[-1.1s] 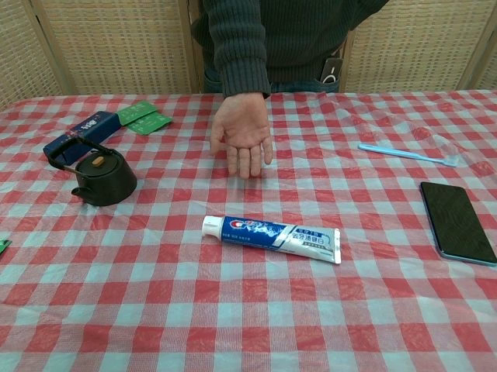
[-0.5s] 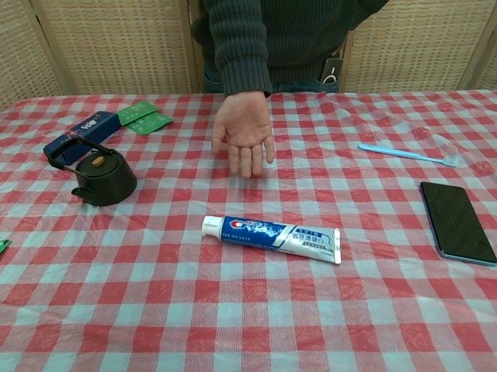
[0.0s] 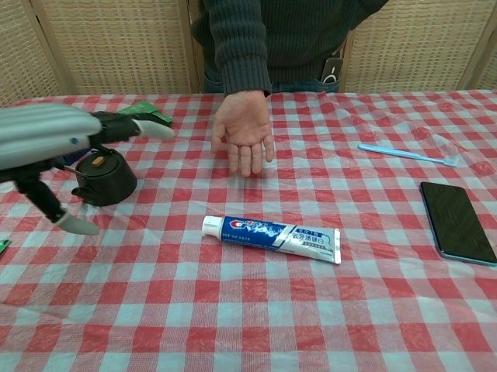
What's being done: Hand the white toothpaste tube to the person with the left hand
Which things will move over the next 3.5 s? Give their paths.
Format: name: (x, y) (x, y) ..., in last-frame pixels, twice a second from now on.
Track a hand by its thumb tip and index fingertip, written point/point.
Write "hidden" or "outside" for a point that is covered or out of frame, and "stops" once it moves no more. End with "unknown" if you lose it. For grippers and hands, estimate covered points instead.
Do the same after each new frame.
white and blue toothpaste tube: (273, 236) (273, 236) (273, 236) (276, 223) (278, 147) (252, 122) (244, 135) (243, 137)
five-fingered robot hand: (97, 231)/(173, 135) (205, 246)/(262, 194) (236, 259)/(281, 216) (256, 230)/(277, 207) (259, 159)/(277, 130) (240, 134)/(255, 99) (234, 143)/(262, 67) (216, 96)/(233, 0)
human hand: (214, 150)/(234, 172) (214, 150)/(234, 171) (215, 151)/(235, 172) (215, 150)/(235, 171) (212, 149)/(234, 169) (208, 145)/(232, 163) (212, 139)/(232, 156) (210, 135)/(228, 158)

